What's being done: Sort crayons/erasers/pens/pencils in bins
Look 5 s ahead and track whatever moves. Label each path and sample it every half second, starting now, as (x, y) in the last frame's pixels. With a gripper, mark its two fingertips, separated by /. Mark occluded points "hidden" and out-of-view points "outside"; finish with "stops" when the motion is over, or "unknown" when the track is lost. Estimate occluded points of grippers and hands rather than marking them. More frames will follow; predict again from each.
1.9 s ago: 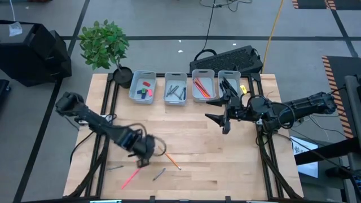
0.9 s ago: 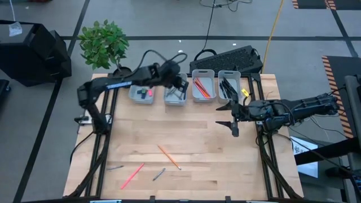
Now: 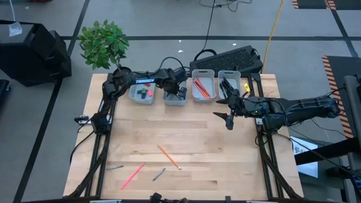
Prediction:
robot's left gripper: (172, 90)/(174, 91) (168, 98)/(172, 101) (141, 148)/(144, 153) (118, 169)/(121, 174) (111, 166)/(111, 172) (113, 165)/(114, 171) (116, 168)/(116, 169) (134, 158)/(134, 159) (168, 121)/(169, 122) (181, 89)/(182, 89) (173, 91)/(175, 92)
robot's right gripper: (213, 112)/(216, 102) (213, 112)/(216, 102) (214, 113)/(216, 102) (214, 116)/(215, 105) (212, 117)/(214, 107) (204, 124)/(206, 114) (203, 130)/(204, 120) (203, 132)/(204, 122) (210, 129)/(210, 118) (221, 127)/(221, 116) (220, 123)/(222, 113)

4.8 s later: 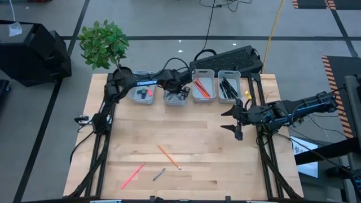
gray crayon: (159, 174) (159, 174) (159, 174) (159, 174) (159, 174) hidden hidden hidden hidden (178, 85) (180, 84)
robot's left gripper: (174, 89)/(175, 89) (174, 92)/(178, 95) (175, 121)/(179, 126) (160, 170)/(168, 179) (159, 170)/(167, 176) (162, 170)/(165, 173) (163, 169)/(164, 170) (172, 137)/(173, 138) (173, 90)/(175, 91) (168, 79)/(169, 80) (170, 96)/(172, 97)
robot's right gripper: (221, 126)/(221, 116) (220, 120)/(222, 110) (219, 119)/(221, 109) (218, 119)/(220, 108) (217, 132)/(218, 122) (210, 167)/(209, 154) (211, 167)/(209, 154) (208, 146)/(205, 133) (210, 130)/(209, 119) (207, 118)/(210, 109) (207, 114)/(210, 105)

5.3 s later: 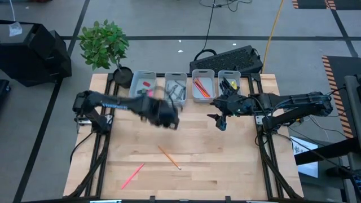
orange pencil: (169, 157) (169, 157) (169, 157) (169, 158) (168, 158) (173, 144) (184, 113) (194, 86) (199, 78) (197, 80) (194, 77)
robot's left gripper: (163, 122)/(167, 123) (159, 153)/(167, 151) (163, 153)/(167, 151) (165, 155)/(166, 154) (166, 154)/(167, 154) (171, 143)/(172, 142) (189, 106)/(190, 107) (196, 81)/(197, 81) (200, 75)/(200, 75) (194, 73)/(195, 74) (166, 60)/(170, 66)
robot's right gripper: (207, 115)/(210, 105) (210, 125)/(210, 114) (210, 127)/(210, 116) (211, 127)/(211, 116) (211, 127)/(211, 116) (210, 127)/(210, 116) (201, 122)/(202, 112) (196, 99)/(199, 93) (194, 82)/(195, 80) (193, 80)/(193, 80) (188, 76)/(189, 76)

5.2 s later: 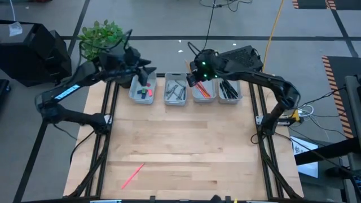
orange pencil: (192, 76) (200, 83) (202, 86) (202, 90) stops
pink pencil: (133, 176) (133, 176) (133, 176) (133, 176) (133, 176) (133, 176) (133, 176) (133, 176) (134, 173) (148, 157) (159, 148)
robot's left gripper: (152, 62)/(156, 68) (147, 69)/(152, 75) (149, 73)/(153, 78) (152, 81)/(155, 87) (145, 124)/(149, 129) (123, 172)/(129, 177) (122, 182)/(127, 188) (124, 180)/(127, 183) (128, 177)/(129, 178) (143, 162)/(143, 162) (155, 151)/(155, 151)
robot's right gripper: (189, 76)/(190, 76) (201, 84)/(202, 84) (203, 88)/(204, 87) (201, 90)/(204, 89) (197, 84)/(199, 79) (208, 97)/(210, 91) (213, 100)/(214, 93) (213, 100)/(214, 93) (213, 100)/(214, 93) (211, 101)/(212, 95) (207, 103)/(209, 97)

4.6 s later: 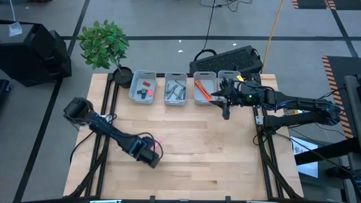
pink pencil: (151, 153) (161, 147) (164, 146) (165, 145) (165, 145) (165, 145) (165, 145) (165, 145) (166, 145) (166, 145) hidden
robot's left gripper: (147, 158)/(147, 158) (155, 149)/(156, 149) (162, 144)/(167, 146) (163, 138)/(167, 139) (162, 138)/(166, 139) (164, 138)/(168, 139) (165, 137)/(168, 139) (166, 137)/(167, 138) (167, 137)/(167, 137) (167, 137)/(168, 137) (175, 132)/(175, 132)
robot's right gripper: (210, 101)/(211, 95) (207, 104)/(208, 98) (206, 105)/(207, 99) (207, 108)/(208, 102) (208, 114)/(209, 108) (208, 124)/(208, 118) (208, 129)/(208, 123) (209, 133)/(209, 127) stops

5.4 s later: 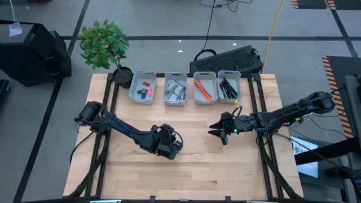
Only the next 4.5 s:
pink pencil: hidden hidden hidden (166, 146) (167, 147) (171, 144) (175, 141) (179, 139) stops
robot's left gripper: (173, 132)/(176, 133) (172, 130)/(176, 133) (170, 136)/(171, 137) (171, 137)/(172, 138) (170, 136)/(172, 138) (171, 137)/(171, 138) (176, 131)/(176, 131) (188, 119)/(188, 119) (180, 136)/(183, 142) (179, 137)/(181, 140)
robot's right gripper: (208, 132)/(209, 127) (207, 131)/(209, 126) (207, 130)/(209, 127) (207, 130)/(207, 126) (207, 130)/(207, 126) (207, 131)/(207, 126) (206, 130)/(207, 125) (204, 131)/(204, 125) (202, 135)/(202, 130) (201, 136)/(201, 130)

